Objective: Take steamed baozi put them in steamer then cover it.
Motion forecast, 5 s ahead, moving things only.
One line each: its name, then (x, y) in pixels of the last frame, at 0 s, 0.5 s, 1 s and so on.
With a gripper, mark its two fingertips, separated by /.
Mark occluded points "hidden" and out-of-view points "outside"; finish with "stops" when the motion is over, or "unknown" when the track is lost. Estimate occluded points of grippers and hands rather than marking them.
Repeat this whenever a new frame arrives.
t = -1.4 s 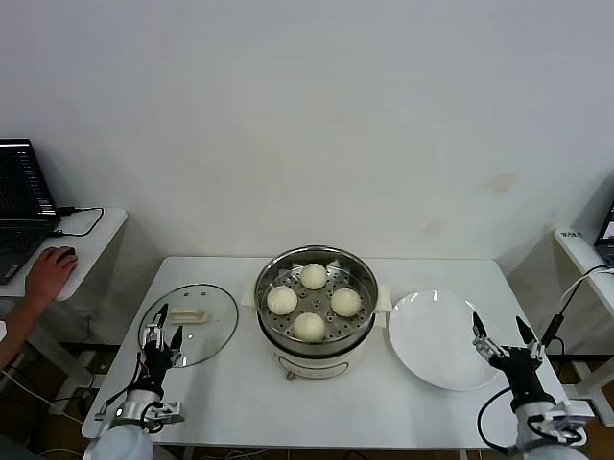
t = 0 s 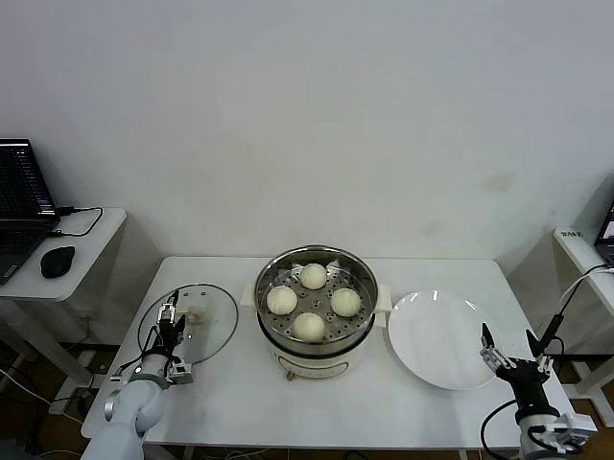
glass lid with cream handle: (188, 325) (188, 325) (188, 325) (184, 325) (180, 321) (173, 313) (169, 302) (194, 294) (248, 288) (301, 282) (323, 286)
robot's left gripper: (180, 292)/(186, 316) (176, 285)/(184, 308) (174, 281)/(182, 304) (175, 291)/(180, 304) (174, 300)/(175, 302) (168, 291)/(169, 293) (153, 273)/(155, 276) (174, 259)/(175, 262) (232, 255)/(233, 257) (292, 242)/(292, 245) (317, 249)/(317, 252)
robot's right gripper: (532, 333)/(492, 325) (532, 335)/(492, 326) (532, 336)/(492, 327) (533, 338)/(492, 329) (534, 334)/(493, 326) (530, 323)/(489, 316) (525, 321)/(484, 315) (516, 324)/(474, 318) (516, 329)/(474, 323) (516, 332)/(474, 326) (517, 334)/(475, 328)

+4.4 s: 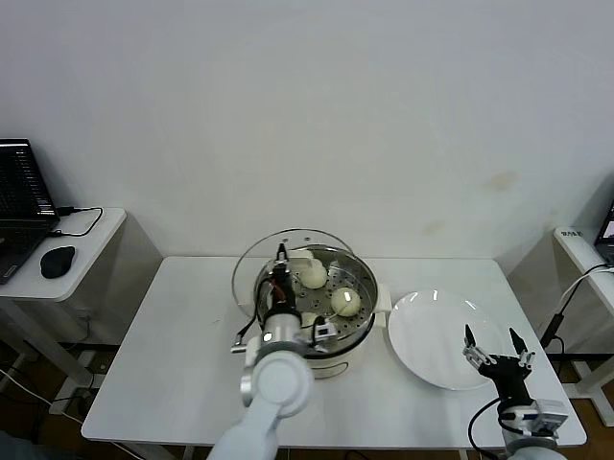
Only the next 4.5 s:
glass lid with cream handle: (296, 281) (323, 286) (320, 289) (317, 292) stops
robot's left gripper: (280, 245)/(281, 247) (315, 248)/(316, 251) (316, 252)/(316, 255) (312, 256)/(312, 259) (312, 258)/(313, 261) (315, 261)/(315, 264) (315, 257)/(317, 272) (307, 253)/(314, 282) (244, 251)/(270, 282) (185, 305)/(227, 322)
robot's right gripper: (515, 331)/(473, 325) (517, 334)/(476, 328) (516, 334)/(474, 329) (514, 334)/(472, 328) (514, 335)/(473, 329) (515, 336)/(473, 330) (515, 335)/(474, 330) (515, 338)/(473, 332) (499, 341)/(459, 338) (495, 355)/(455, 353)

